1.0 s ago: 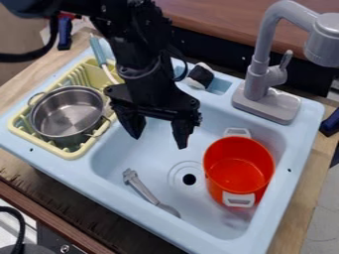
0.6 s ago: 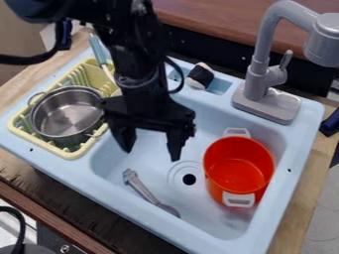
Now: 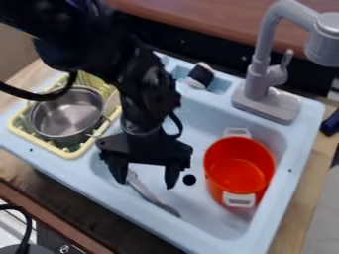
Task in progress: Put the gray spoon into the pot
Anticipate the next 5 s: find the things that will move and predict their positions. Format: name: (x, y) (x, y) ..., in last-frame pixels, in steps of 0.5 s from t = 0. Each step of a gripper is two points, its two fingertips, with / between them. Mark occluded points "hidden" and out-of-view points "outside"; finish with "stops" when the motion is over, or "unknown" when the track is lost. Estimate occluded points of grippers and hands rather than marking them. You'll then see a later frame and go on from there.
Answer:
gray spoon: (150, 194) (150, 194) (150, 194) (152, 194) (153, 194) (158, 189) (158, 183) (158, 176) (176, 162) (205, 138) (223, 137)
black robot gripper: (122, 183)/(169, 188) (127, 186)/(172, 197) (121, 187)/(163, 202) (127, 190)/(167, 205) (134, 194)/(171, 209) (146, 190)/(168, 195) (153, 183)/(165, 186) (151, 173)/(164, 175) (169, 154)/(183, 156) (197, 130)/(211, 131) (206, 133)/(230, 133)

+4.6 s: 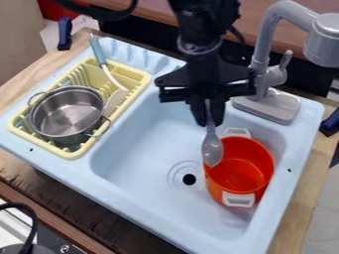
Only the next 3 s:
gray spoon: (211, 133) (226, 138) (241, 144) (249, 150) (225, 163) stops
black robot gripper: (203, 126)/(217, 126) (206, 135)/(233, 135) (210, 145)/(249, 144) (211, 153)/(260, 151) (199, 153)/(249, 151) (184, 154)/(235, 151) (153, 150)/(203, 152)

